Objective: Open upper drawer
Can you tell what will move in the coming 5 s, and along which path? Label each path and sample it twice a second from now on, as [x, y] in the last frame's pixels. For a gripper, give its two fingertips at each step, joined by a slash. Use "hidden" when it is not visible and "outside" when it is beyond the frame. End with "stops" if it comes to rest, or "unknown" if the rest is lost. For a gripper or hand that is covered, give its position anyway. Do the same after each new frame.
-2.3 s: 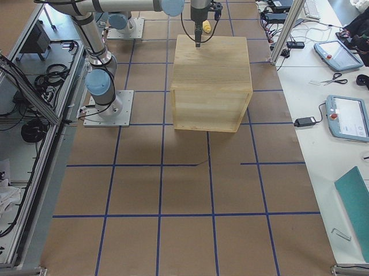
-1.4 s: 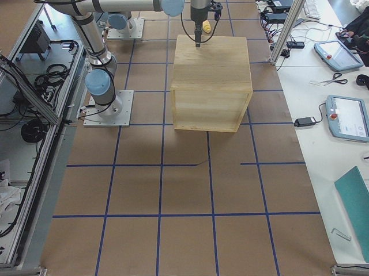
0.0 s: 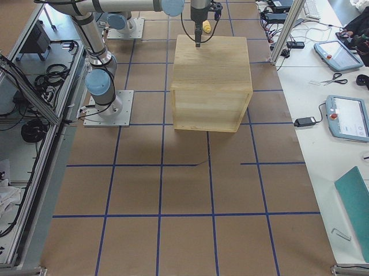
robot's left gripper: outside [205, 6]/[205, 12] [205, 18]/[206, 23] [205, 27]/[206, 31] [205, 33]/[207, 37] [205, 37]/[207, 41] [205, 40]/[207, 44] [205, 41]/[207, 45] stops

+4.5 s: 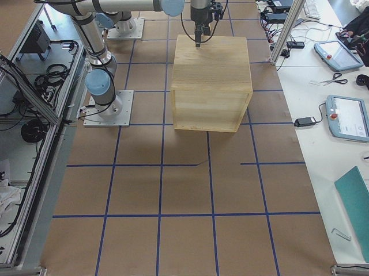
wooden upper drawer: hidden hidden hidden hidden hidden [212, 59] [212, 56] [212, 53] [212, 50] [212, 47] [212, 45]
robot's left gripper: [205, 43]/[207, 48] [206, 42]/[208, 47] [207, 41]/[209, 46] [208, 39]/[210, 45] [210, 36]/[212, 42] [213, 33]/[214, 39] [214, 31]/[215, 37] [216, 28]/[217, 34] [217, 25]/[218, 32] [218, 23]/[219, 29] [220, 21]/[221, 27]

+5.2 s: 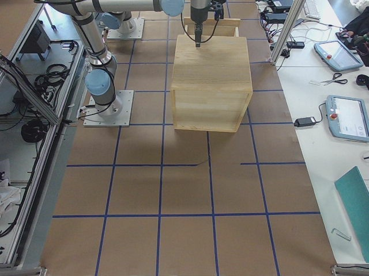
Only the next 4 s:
robot's left gripper: [220, 21]/[221, 27] [221, 19]/[221, 25] [221, 18]/[221, 24] [219, 12]/[220, 18] outside/[220, 5] outside outside stops

